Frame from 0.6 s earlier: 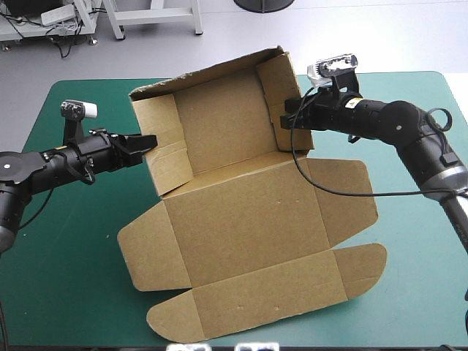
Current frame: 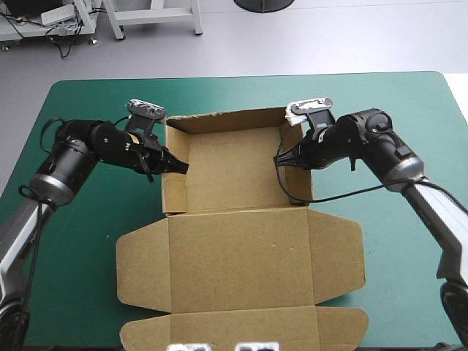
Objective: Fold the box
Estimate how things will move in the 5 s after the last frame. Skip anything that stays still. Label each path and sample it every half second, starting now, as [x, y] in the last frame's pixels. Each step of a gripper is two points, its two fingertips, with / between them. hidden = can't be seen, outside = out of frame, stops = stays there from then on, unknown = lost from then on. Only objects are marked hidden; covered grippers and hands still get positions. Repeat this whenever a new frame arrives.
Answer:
brown cardboard box: [239, 241] [237, 245] [236, 249] [235, 250] [238, 246] [240, 241] [239, 241] [242, 240] [289, 222] [385, 211] [417, 213]
left gripper: [187, 169]/[181, 166] [192, 168]/[186, 165] [197, 167]/[191, 164] [200, 164]/[192, 159] [199, 152]/[192, 142] [196, 124]/[185, 112] [171, 145]/[160, 129] [126, 244]/[119, 207] [103, 320]/[97, 267] [101, 335]/[93, 281] [101, 334]/[92, 280]
right gripper: [274, 161]/[280, 156] [270, 165]/[277, 161] [266, 170]/[273, 165] [264, 169]/[273, 161] [262, 156]/[275, 142] [262, 144]/[276, 129] [262, 149]/[276, 136] [259, 154]/[270, 146] [307, 142]/[314, 138] [423, 140]/[430, 137] [460, 143]/[467, 136]

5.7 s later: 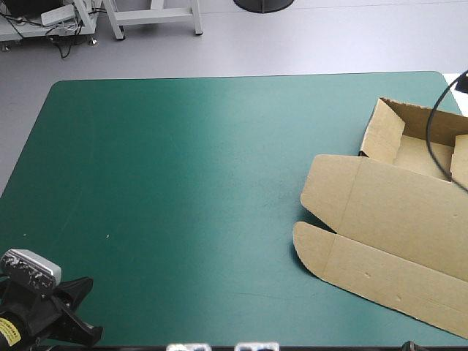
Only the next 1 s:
left gripper: [101, 333]/[91, 280] [100, 339]/[85, 292] [102, 344]/[86, 296]
right gripper: [456, 87]/[467, 72] [403, 245]/[434, 214] [384, 289]/[415, 265]

